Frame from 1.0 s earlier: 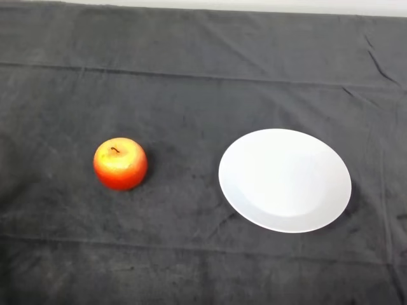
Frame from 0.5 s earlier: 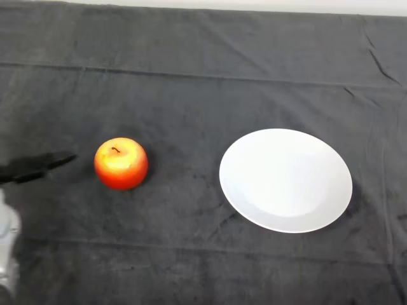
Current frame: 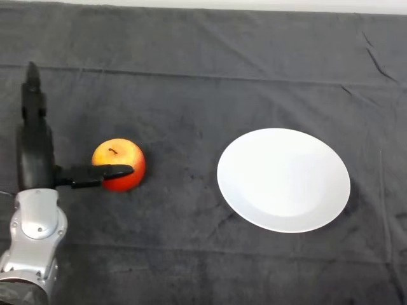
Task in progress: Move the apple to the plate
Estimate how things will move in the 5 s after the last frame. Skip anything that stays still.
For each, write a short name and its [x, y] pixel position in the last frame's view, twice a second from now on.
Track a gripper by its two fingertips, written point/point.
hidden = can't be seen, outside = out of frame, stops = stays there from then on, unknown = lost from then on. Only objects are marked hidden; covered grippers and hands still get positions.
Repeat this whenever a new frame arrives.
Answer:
red and yellow apple: [120, 164] [120, 164] [140, 163] [148, 147] [199, 129] [254, 137] [272, 165] [270, 176] stops
black robot gripper: [134, 170]/[32, 62] [167, 198]/[92, 88] [172, 180]/[161, 132] [179, 169]/[170, 116] [229, 152]/[225, 100] [280, 167]/[286, 111] [296, 198]/[308, 143] [298, 221]/[309, 126] [285, 201]/[280, 69] [228, 139]/[179, 3] [168, 107]/[65, 0]

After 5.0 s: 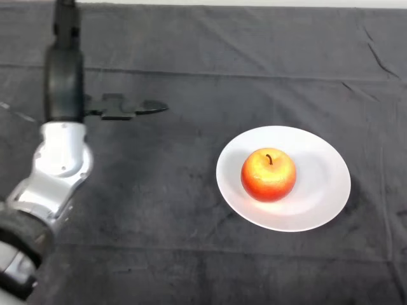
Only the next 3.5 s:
black robot gripper: [168, 107]/[65, 0] [74, 126]/[0, 6] outside outside outside outside outside outside

